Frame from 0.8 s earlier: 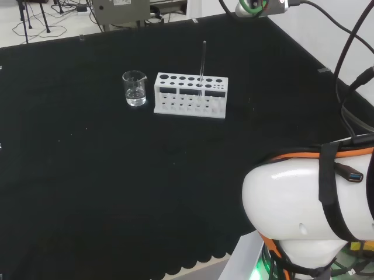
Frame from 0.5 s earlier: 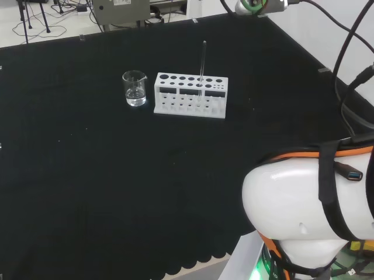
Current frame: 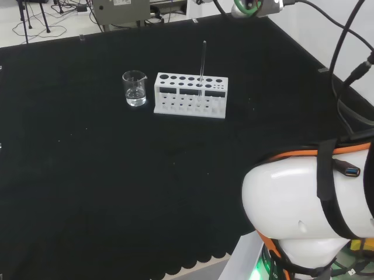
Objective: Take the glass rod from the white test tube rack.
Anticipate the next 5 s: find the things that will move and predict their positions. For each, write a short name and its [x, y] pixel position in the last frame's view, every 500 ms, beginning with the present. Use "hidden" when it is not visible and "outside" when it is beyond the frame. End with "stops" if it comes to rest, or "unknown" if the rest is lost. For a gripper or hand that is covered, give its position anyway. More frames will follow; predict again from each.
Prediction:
robot's hand: outside outside outside outside outside outside outside [205, 10] [207, 19] [206, 27] [206, 35]

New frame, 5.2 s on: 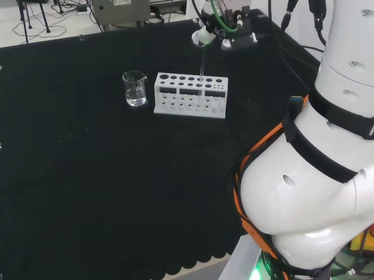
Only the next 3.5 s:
clear glass rod: [202, 74] [202, 74] [202, 74] [202, 74] [202, 74] [203, 72] [201, 57] [200, 39]
robot's hand: [205, 37] [204, 47] [204, 51] [203, 50] [198, 48] [200, 45] [206, 23] [203, 8]

